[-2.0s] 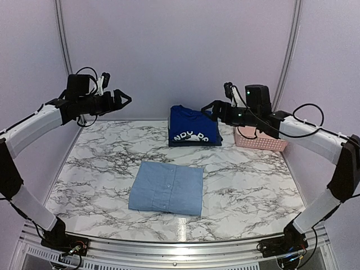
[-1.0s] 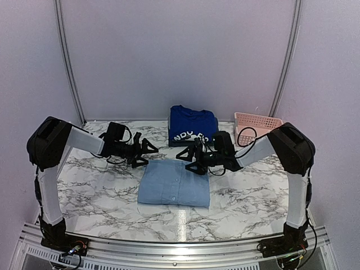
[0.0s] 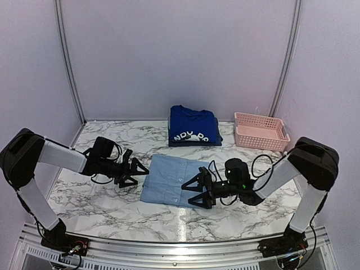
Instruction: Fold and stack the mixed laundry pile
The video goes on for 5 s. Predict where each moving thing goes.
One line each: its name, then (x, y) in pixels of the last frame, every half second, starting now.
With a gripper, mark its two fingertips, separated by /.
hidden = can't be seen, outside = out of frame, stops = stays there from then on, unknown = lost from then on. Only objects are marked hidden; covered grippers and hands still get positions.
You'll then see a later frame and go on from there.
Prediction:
light blue folded collared shirt: (178, 181) (178, 181) (178, 181) (180, 183) (181, 186) (183, 190) (205, 182) (251, 157) (236, 169) (193, 184) (184, 187)
robot's left gripper: (138, 182)/(149, 173) (166, 175)/(175, 189) (199, 201)/(200, 211) (208, 205)/(208, 205) (211, 202)/(211, 202) (209, 204)/(210, 205) (173, 147)/(190, 161) (148, 147)/(166, 156) (130, 142)/(149, 147) (122, 149)/(139, 147) (159, 173)/(169, 174)
robot's right gripper: (182, 186)/(189, 200) (216, 168)/(225, 180) (218, 182)/(228, 193) (214, 185)/(223, 197) (204, 178)/(209, 191) (199, 185)/(200, 187) (216, 177)/(216, 177) (257, 141)/(257, 142) (217, 162)/(217, 162) (152, 165)/(168, 164) (196, 186)/(204, 187)

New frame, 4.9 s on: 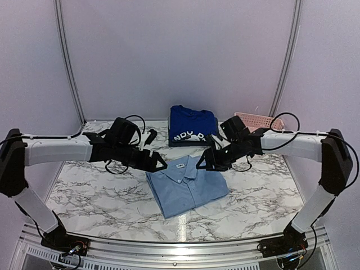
light blue folded collared shirt: (187, 186) (177, 190) (177, 190) (177, 190) (177, 190) (177, 190) (177, 189) (175, 187) (171, 183) (170, 183) (168, 182)
robot's left gripper: (152, 164)/(166, 166) (149, 178)/(156, 178) (143, 168)/(149, 167) (146, 168)/(152, 167) (149, 166)/(152, 166) (146, 167)/(151, 166) (149, 168)/(152, 168) (146, 161)/(146, 161) (140, 164)/(146, 163) (130, 176)/(141, 173) (144, 177)/(144, 177)
robot's right gripper: (196, 167)/(205, 169) (176, 203)/(184, 202) (210, 172)/(218, 174) (206, 178)/(215, 180) (209, 177)/(211, 177) (209, 177)/(209, 177) (208, 174)/(208, 174) (206, 169)/(206, 169) (201, 171)/(207, 172) (202, 180)/(211, 184) (192, 180)/(195, 181)

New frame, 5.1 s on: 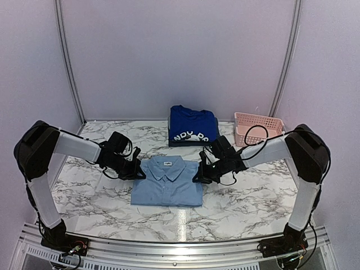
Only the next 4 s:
light blue folded collared shirt: (168, 182) (176, 155) (197, 111) (194, 112) (192, 116) (192, 120) stops
robot's left gripper: (145, 177)/(145, 177) (154, 150)/(154, 150) (173, 106)/(173, 106) (173, 108)/(173, 108) (170, 112)/(171, 112) (157, 112)/(171, 106) (140, 93)/(156, 87) (124, 108)/(143, 103) (113, 158)/(133, 155)
robot's right gripper: (194, 180)/(194, 180) (200, 152)/(200, 152) (222, 109)/(222, 109) (216, 108)/(217, 108) (214, 114)/(214, 114) (220, 113)/(234, 113) (231, 93)/(248, 95) (242, 112)/(260, 113) (248, 151)/(265, 152)

